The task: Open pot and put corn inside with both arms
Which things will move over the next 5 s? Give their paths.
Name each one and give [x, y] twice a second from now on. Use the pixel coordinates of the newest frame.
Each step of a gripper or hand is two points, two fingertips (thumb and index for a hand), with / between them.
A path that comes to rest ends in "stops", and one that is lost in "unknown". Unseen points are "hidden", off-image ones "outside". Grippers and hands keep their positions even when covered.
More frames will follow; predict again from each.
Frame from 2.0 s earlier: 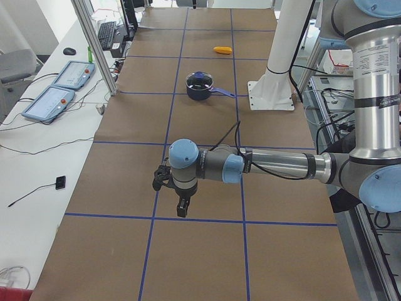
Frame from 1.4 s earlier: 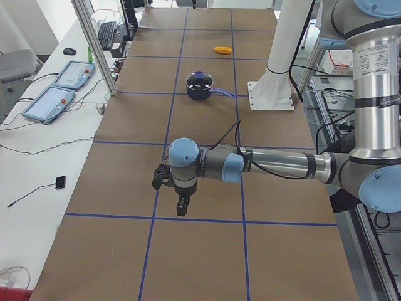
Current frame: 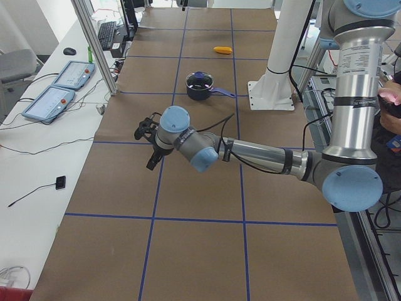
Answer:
glass lid with blue knob: [199, 79] [199, 79] [199, 79] [199, 79] [199, 79] [199, 79] [199, 78] [200, 76] [197, 81] [190, 99] [192, 124]
hand on the left: [383, 91]/[378, 93] [383, 91]/[379, 92] [384, 92]/[380, 92] [386, 94]/[381, 93] [386, 102]/[378, 98] [384, 92]/[372, 85] [380, 74]/[366, 66] [373, 62]/[361, 54] [369, 54]/[358, 47] stops
hand on the right: outside [396, 122]/[380, 112] [396, 122]/[380, 112] [396, 122]/[380, 112] [395, 120]/[375, 109] [390, 101]/[368, 93] [383, 78]/[362, 73] [379, 65]/[359, 63] [377, 57]/[358, 57] stops
robot's left gripper: [152, 165]/[163, 148] [157, 125]/[163, 110] [172, 96]/[176, 83] [189, 79]/[190, 68] [196, 79]/[195, 69] [199, 81]/[198, 72] [200, 82]/[199, 74] [200, 80]/[199, 74] [198, 77]/[199, 70] [188, 97]/[192, 90] [187, 131]/[193, 123]
robot's right gripper: [184, 13]/[182, 7] [184, 20]/[183, 14] stops

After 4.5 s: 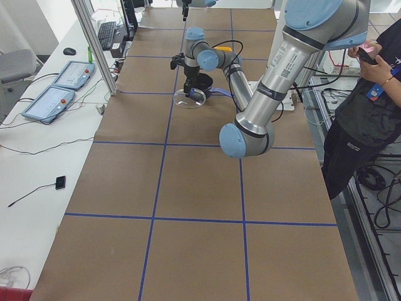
glass lid with blue knob: [190, 98] [192, 123] [194, 149] [195, 162] stops
robot's left gripper: [189, 95]/[192, 89] [187, 130]/[193, 122] [192, 153]/[198, 145] [192, 164]/[198, 155] [190, 164]/[199, 152] [177, 171]/[188, 157] [164, 197]/[178, 180] [167, 207]/[182, 189] stops
robot's right gripper: [184, 22]/[184, 16] [185, 23]/[184, 17] [185, 23]/[184, 17] [185, 23]/[184, 17] [185, 23]/[184, 17] [185, 23]/[184, 18] [188, 28]/[187, 23] [201, 37]/[202, 31] [216, 46]/[217, 39] [222, 53]/[224, 46] [224, 56]/[225, 50]

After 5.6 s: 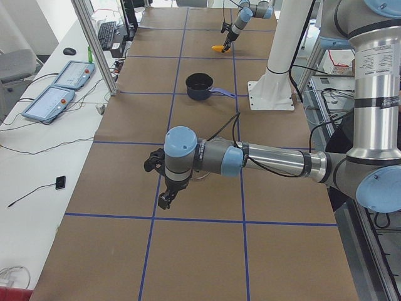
yellow corn cob: [221, 49] [208, 46] [196, 43] [184, 49] [188, 66] [195, 80] [200, 89] stops
robot's left gripper: [168, 207]/[183, 189] [173, 206]/[188, 188] [182, 208]/[195, 189] [186, 222]/[198, 201] [186, 222]/[198, 202] [185, 222]/[198, 202] [185, 222]/[198, 202] [189, 230]/[201, 209] [188, 228]/[199, 207] [190, 226]/[198, 204] [190, 224]/[198, 202]
robot's right gripper: [221, 53]/[221, 49] [211, 47]/[212, 44] [198, 47]/[198, 44] [187, 53]/[187, 49] [189, 69]/[190, 66] [196, 84]/[198, 78] [191, 81]/[194, 73] [170, 55]/[172, 48] [167, 27]/[165, 20] [182, 16]/[180, 10] [197, 13]/[195, 6]

